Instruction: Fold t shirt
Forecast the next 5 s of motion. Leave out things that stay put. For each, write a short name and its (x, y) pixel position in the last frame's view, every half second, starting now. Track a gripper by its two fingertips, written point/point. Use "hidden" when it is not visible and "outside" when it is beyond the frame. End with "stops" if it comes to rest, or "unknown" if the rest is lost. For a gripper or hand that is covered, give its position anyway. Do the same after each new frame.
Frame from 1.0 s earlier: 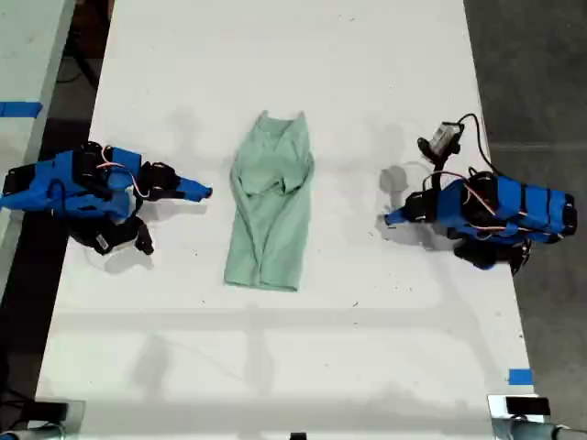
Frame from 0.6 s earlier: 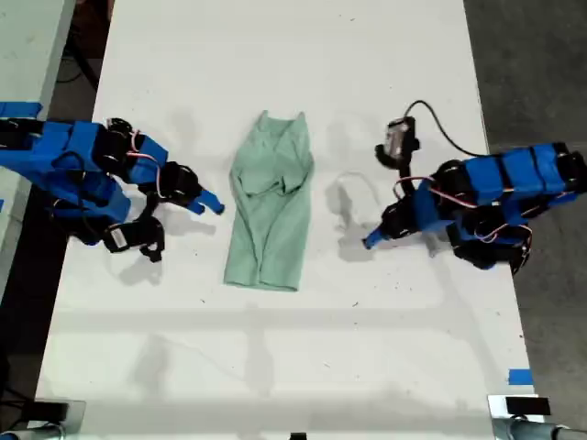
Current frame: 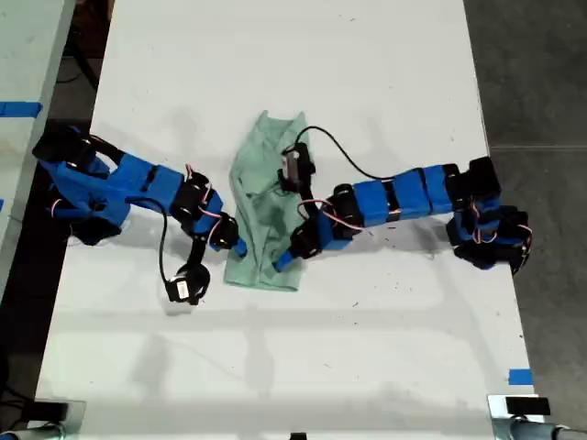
light green t-shirt: (270, 203) (267, 204) (266, 209) (267, 200) (267, 191) (268, 181) stops
robot's left gripper: (233, 251)/(246, 255) (244, 264)/(245, 265) (248, 273)/(249, 273) (239, 259)/(240, 259) (242, 160)/(246, 160) (228, 124)/(254, 126) (175, 139)/(177, 138) (192, 213)/(192, 213) (200, 221)/(201, 221) (197, 229)/(198, 229) (197, 228)/(198, 229)
robot's right gripper: (301, 250)/(281, 259) (302, 256)/(282, 265) (298, 260)/(296, 260) (289, 251)/(288, 251) (295, 163)/(292, 164) (327, 128)/(305, 131) (381, 175)/(373, 177) (397, 235)/(394, 236) (400, 255)/(398, 259) stops

